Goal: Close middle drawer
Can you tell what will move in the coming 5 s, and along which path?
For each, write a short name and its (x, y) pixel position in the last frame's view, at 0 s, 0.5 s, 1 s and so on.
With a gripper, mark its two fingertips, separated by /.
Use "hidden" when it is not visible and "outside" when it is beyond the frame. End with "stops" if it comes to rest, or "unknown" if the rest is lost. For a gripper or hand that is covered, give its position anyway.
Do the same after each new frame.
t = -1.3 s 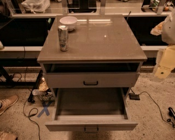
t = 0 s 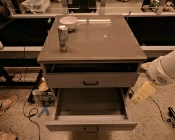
gray drawer with black handle: (91, 109) (91, 109) (91, 109) (91, 109) (91, 109) (91, 109) (91, 109) (91, 109) (91, 105) (91, 101) (91, 101)
robot gripper with yellow fingers: (133, 102)/(133, 95) (131, 108)/(132, 100) (127, 121)/(129, 114) (122, 125)/(125, 118) (116, 128)/(121, 122) (121, 126)/(123, 124) (122, 128)/(124, 126) (122, 129)/(124, 128) (119, 128)/(121, 127) (116, 126)/(118, 124) (113, 118)/(115, 116)

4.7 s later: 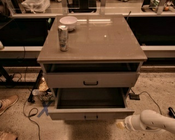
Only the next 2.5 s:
gray drawer with black handle: (91, 101) (91, 99) (91, 94) (90, 91) (90, 89) (90, 88)
robot gripper with yellow fingers: (116, 124)/(117, 123) (113, 116)/(115, 114) (111, 110)/(113, 108) (110, 104)/(111, 103) (110, 105)/(112, 104) (111, 108)/(113, 107)

